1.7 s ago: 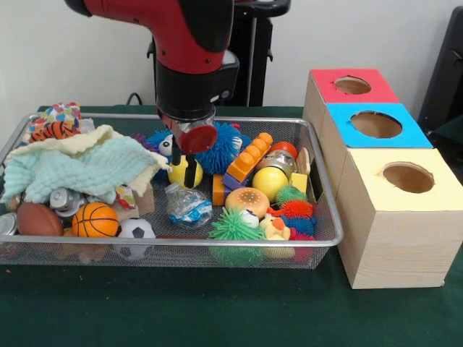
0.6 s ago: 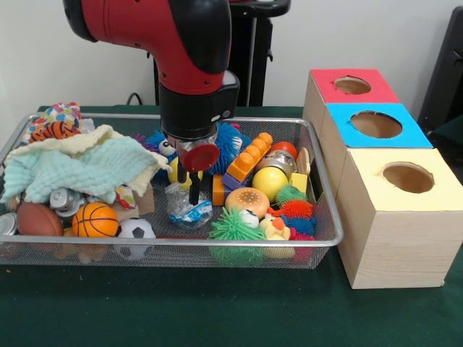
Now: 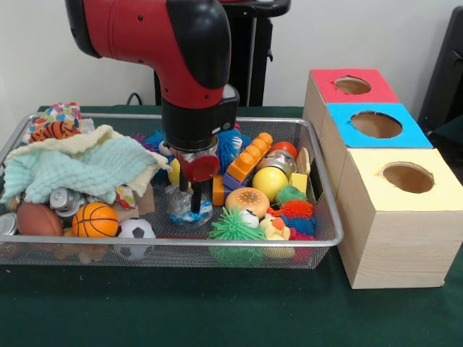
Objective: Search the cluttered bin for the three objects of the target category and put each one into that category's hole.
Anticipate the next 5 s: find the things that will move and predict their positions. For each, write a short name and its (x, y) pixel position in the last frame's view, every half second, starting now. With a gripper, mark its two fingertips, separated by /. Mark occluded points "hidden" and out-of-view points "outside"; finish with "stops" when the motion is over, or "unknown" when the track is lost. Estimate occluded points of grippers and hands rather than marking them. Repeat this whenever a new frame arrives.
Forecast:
crushed clear plastic bottle: (189, 206) (186, 206) (178, 203) (175, 202) (174, 202) (174, 202) (174, 202) (174, 202) (174, 202) (173, 203) (169, 205)
gripper: (192, 206)/(182, 190) (191, 210)/(181, 194) (185, 205)/(181, 198) (180, 202)/(180, 202) (176, 200)/(176, 200) (166, 190)/(166, 190) (169, 186)/(169, 186) (183, 188)/(183, 188) (189, 197)/(180, 181) (178, 195)/(168, 179) (163, 202)/(154, 186)

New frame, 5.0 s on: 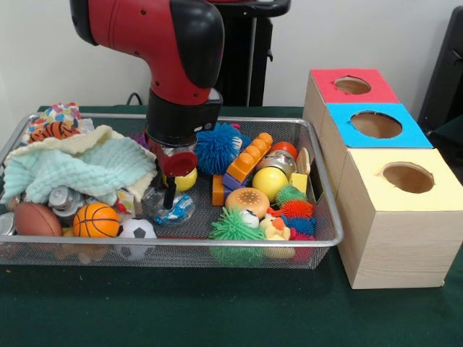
crushed clear plastic bottle: (169, 205) (160, 206) (153, 207) stops
gripper: (163, 202)/(154, 187) (153, 206)/(146, 190) (143, 202)/(143, 200) (145, 201)/(145, 201) (166, 169)/(166, 169) (175, 155)/(175, 155) (182, 161)/(182, 161) (186, 178)/(175, 163) (161, 184)/(147, 167) (135, 190)/(122, 171) (135, 204)/(123, 185)

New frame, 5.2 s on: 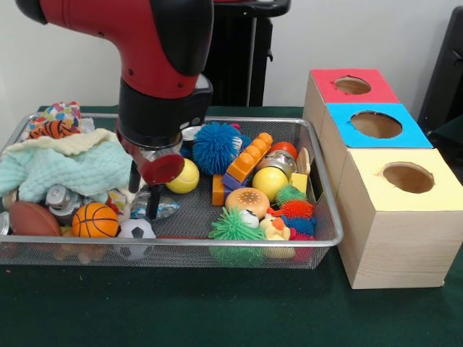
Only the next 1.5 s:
gripper: (145, 212)/(132, 193) (166, 219)/(153, 200) (172, 222)/(160, 203) (173, 224)/(161, 205)

